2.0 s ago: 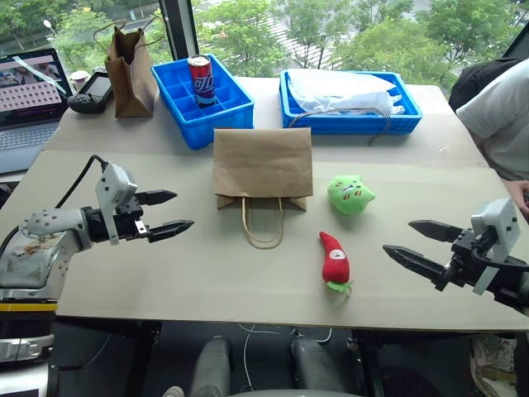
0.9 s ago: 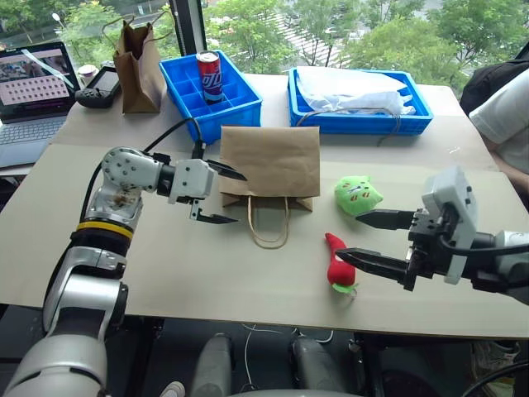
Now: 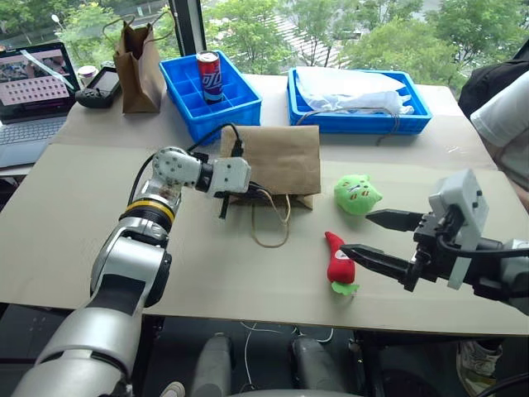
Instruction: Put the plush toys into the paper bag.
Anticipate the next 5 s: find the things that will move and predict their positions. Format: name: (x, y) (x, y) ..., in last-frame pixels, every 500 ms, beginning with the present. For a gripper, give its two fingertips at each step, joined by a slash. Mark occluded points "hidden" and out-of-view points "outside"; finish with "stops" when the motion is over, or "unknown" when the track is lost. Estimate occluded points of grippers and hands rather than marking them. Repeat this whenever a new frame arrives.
brown paper bag: (269, 170) (277, 187) (279, 194) (282, 196) (276, 192) (271, 188) (273, 179) stops
red chili plush toy: (338, 262) (338, 262) (338, 262) (338, 262) (338, 262) (338, 262) (338, 262) (336, 259) (337, 238) (283, 207) (264, 194)
left gripper: (269, 193)/(268, 197) (282, 201)/(282, 204) (289, 199)/(288, 203) (300, 195)/(299, 198) (285, 161)/(283, 165) (269, 127)/(268, 131) (276, 144)/(274, 146) (278, 148)/(276, 151) stops
right gripper: (365, 216)/(339, 247) (358, 241)/(334, 270) (303, 232)/(297, 237) (288, 225)/(284, 228) (286, 228)/(283, 231) (285, 231)/(281, 234) (349, 203)/(324, 220) (350, 265)/(326, 276) (344, 246)/(336, 253) (293, 215)/(288, 224) (266, 192)/(260, 202)

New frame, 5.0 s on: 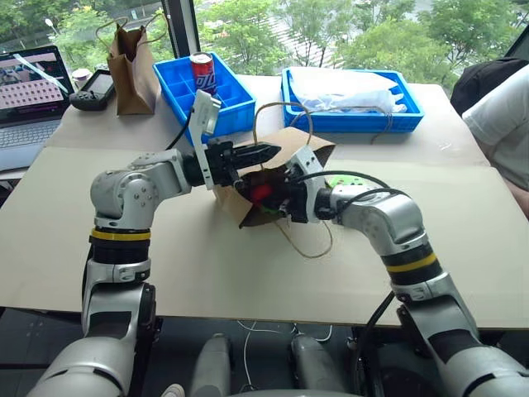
brown paper bag: (273, 177) (258, 179) (258, 179) (258, 179) (258, 179) (258, 179) (258, 179) (255, 177) (252, 176) (251, 175) (254, 167)
round green plush toy: (352, 194) (352, 194) (352, 194) (353, 186) (337, 180) (278, 190) (274, 195) (278, 191) (276, 190) (273, 189) (261, 164)
left gripper: (281, 147)/(279, 151) (283, 147)/(282, 151) (283, 148)/(282, 151) (283, 148)/(281, 151) (283, 149)/(281, 152) (284, 150)/(282, 153) (282, 151)/(281, 154) (277, 143)/(276, 145) (276, 137)/(274, 140) (276, 135)/(274, 138) (265, 116)/(263, 119)
right gripper: (266, 192)/(260, 202) (264, 182)/(250, 198) (356, 171)/(328, 184) (359, 180)/(343, 194) (344, 175)/(333, 185) (279, 177)/(266, 193) (291, 180)/(269, 193) (331, 217)/(308, 222) (331, 227)/(314, 230) (303, 224)/(297, 227) (309, 139)/(306, 142)

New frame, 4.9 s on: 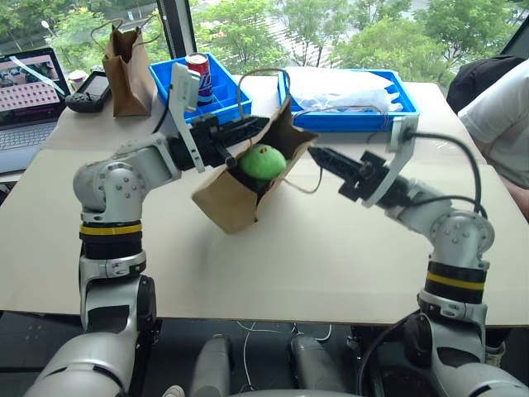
brown paper bag: (252, 170) (264, 157) (263, 187) (267, 190) (266, 189) (266, 190) (268, 191) (270, 192) (271, 190) (272, 188) (301, 217)
round green plush toy: (263, 163) (252, 167) (252, 195) hidden (254, 198) (254, 198) hidden hidden hidden hidden hidden
left gripper: (269, 119)/(268, 122) (246, 103)/(245, 107) (247, 129)/(246, 132) (243, 137)/(245, 142) (200, 129)/(214, 143) (174, 165)/(182, 194) (200, 173)/(211, 203) (227, 180)/(240, 211) (238, 184)/(248, 205) (244, 186)/(246, 192) (259, 193)/(258, 197)
right gripper: (311, 147)/(308, 150) (303, 108)/(299, 111) (304, 141)/(301, 145) (319, 149)/(313, 152) (356, 134)/(342, 139) (349, 199)/(335, 212) (309, 194)/(299, 203) (268, 190)/(263, 194) (273, 192)/(269, 195) (295, 197)/(291, 200) (381, 234)/(377, 235)

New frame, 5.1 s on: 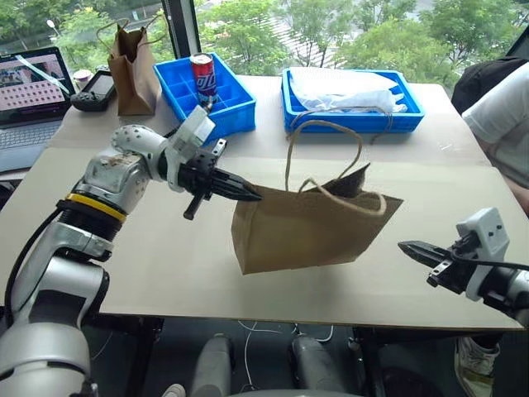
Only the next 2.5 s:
brown paper bag: (308, 224) (308, 224) (311, 232) (319, 229) (306, 233) (303, 231)
left gripper: (262, 195)/(261, 198) (258, 198)/(256, 202) (259, 197)/(257, 200) (263, 191)/(259, 202) (241, 172)/(232, 203) (211, 146)/(202, 189)
right gripper: (402, 242)/(398, 244) (409, 244)/(405, 246) (412, 246)/(408, 248) (420, 246)/(416, 249) (424, 236)/(420, 239) (426, 228)/(422, 231)

